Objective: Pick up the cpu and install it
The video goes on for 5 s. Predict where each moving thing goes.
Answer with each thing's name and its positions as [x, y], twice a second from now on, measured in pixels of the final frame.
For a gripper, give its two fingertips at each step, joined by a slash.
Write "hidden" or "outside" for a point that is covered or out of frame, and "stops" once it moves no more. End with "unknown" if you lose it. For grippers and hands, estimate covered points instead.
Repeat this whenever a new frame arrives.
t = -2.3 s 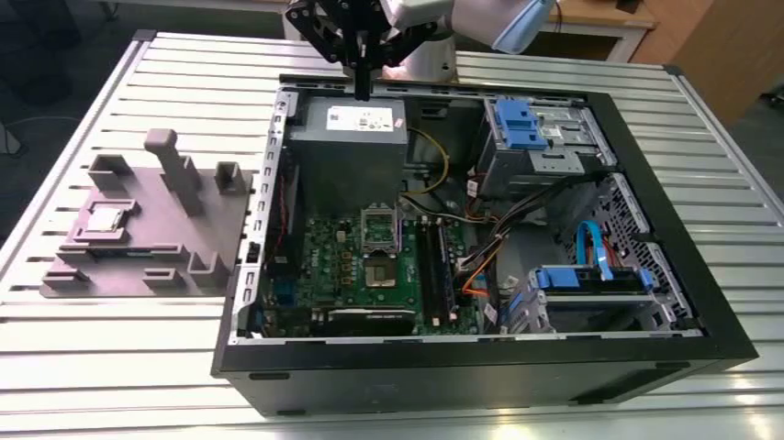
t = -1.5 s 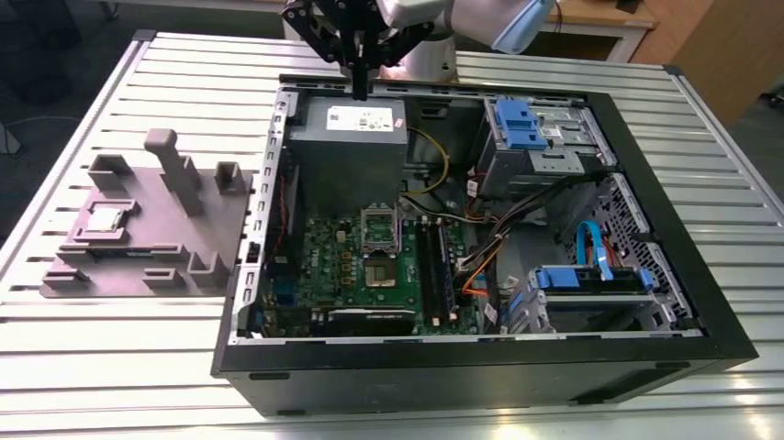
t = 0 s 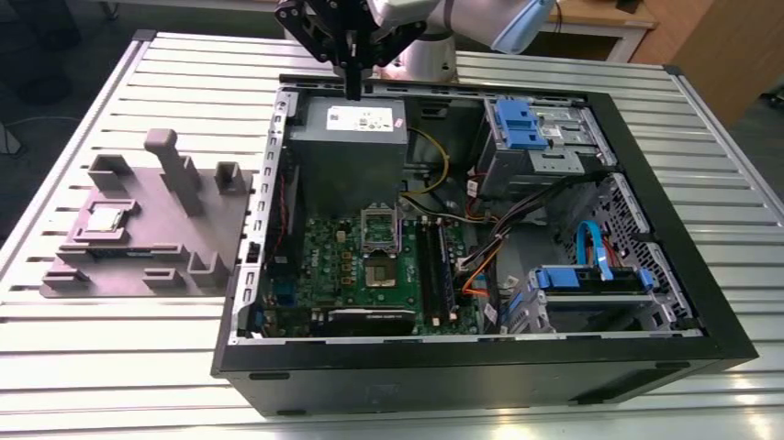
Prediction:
gripper: [356, 98]/[356, 98] [355, 98]/[355, 98] [355, 99]/[354, 99] [354, 99]/[354, 99] [350, 99]/[350, 99] [349, 99]/[349, 99] [348, 99]/[348, 99] [337, 98]/[336, 98] stops

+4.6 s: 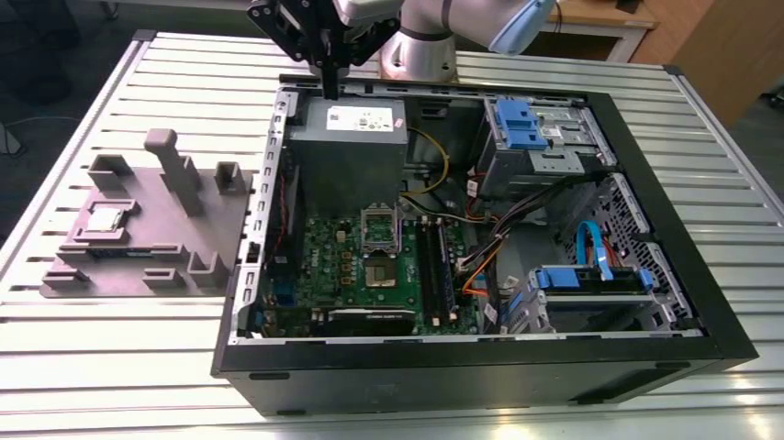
gripper: [334, 98]/[334, 98] [332, 98]/[332, 98] [331, 98]/[331, 98] [320, 98]/[320, 98] [318, 98]/[318, 98] [317, 98]/[317, 98] stops

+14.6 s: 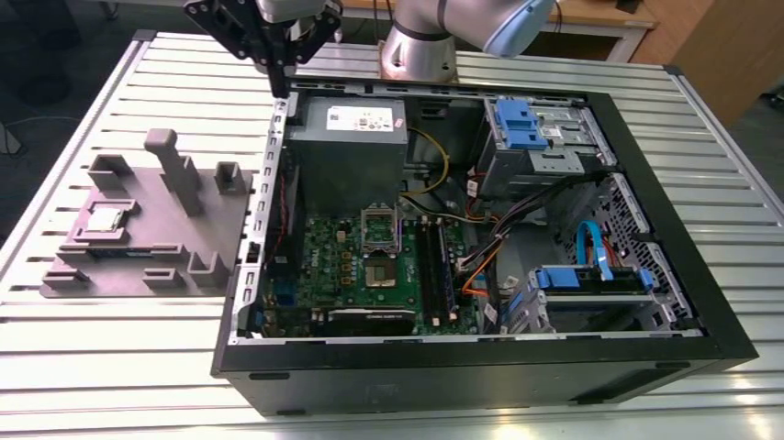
gripper: [284, 97]/[284, 97] [283, 97]/[283, 97] [282, 97]/[281, 97] [280, 97]/[280, 97] [279, 97]/[278, 97] [277, 97]/[277, 97] [274, 97]/[274, 97] [273, 97]/[273, 97] stops

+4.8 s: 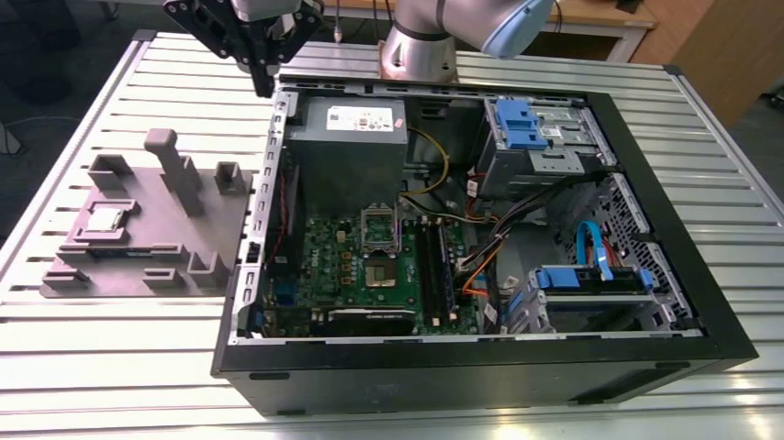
gripper: [268, 97]/[268, 97] [266, 96]/[266, 96] [264, 96]/[264, 96] [263, 96]/[262, 96] [261, 96]/[261, 96] [259, 96]/[259, 96] [258, 96]/[258, 96] [256, 96]/[256, 96] stops

